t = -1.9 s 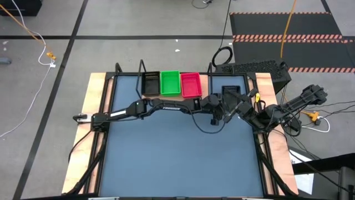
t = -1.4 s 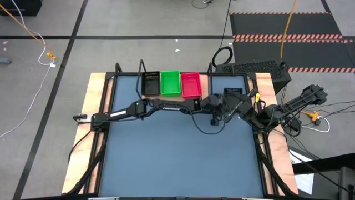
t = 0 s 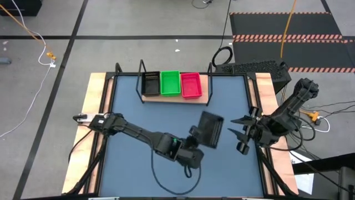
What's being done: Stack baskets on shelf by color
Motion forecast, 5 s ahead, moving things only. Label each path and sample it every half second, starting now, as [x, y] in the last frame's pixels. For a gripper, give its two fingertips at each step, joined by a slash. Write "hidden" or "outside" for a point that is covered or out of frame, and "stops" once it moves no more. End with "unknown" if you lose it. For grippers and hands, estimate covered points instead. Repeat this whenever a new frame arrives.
black plastic basket: [210, 129] [183, 112] [164, 97] [152, 85] [151, 80] [150, 80] [150, 82] stops
robot's left gripper: [200, 143]/[200, 143] [178, 127]/[178, 127] [159, 112]/[159, 112] [150, 99]/[150, 99] [148, 91]/[148, 91] [147, 89]/[147, 89] [148, 91]/[148, 92] [146, 89]/[146, 93] [151, 88]/[152, 99] [161, 83]/[166, 91] [151, 90]/[152, 92]
robot's right gripper: [230, 128]/[232, 121] [230, 129]/[232, 122] [231, 128]/[233, 121] [231, 127]/[233, 120] [231, 127]/[233, 120] [231, 127]/[233, 120] [230, 124]/[232, 117] [230, 124]/[232, 117] [230, 124]/[232, 117] [227, 125]/[229, 118] [214, 108]/[216, 104]

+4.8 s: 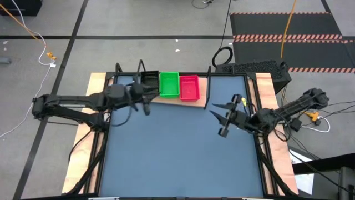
robot's left gripper: [160, 87]/[162, 92] [143, 89]/[144, 90] [137, 94]/[137, 94] [133, 98]/[133, 98] [138, 104]/[138, 104] stops
robot's right gripper: [210, 110]/[213, 104] [220, 110]/[220, 109] [221, 107]/[221, 107] [223, 105]/[223, 105] [221, 111]/[221, 111] [221, 107]/[221, 107] stops

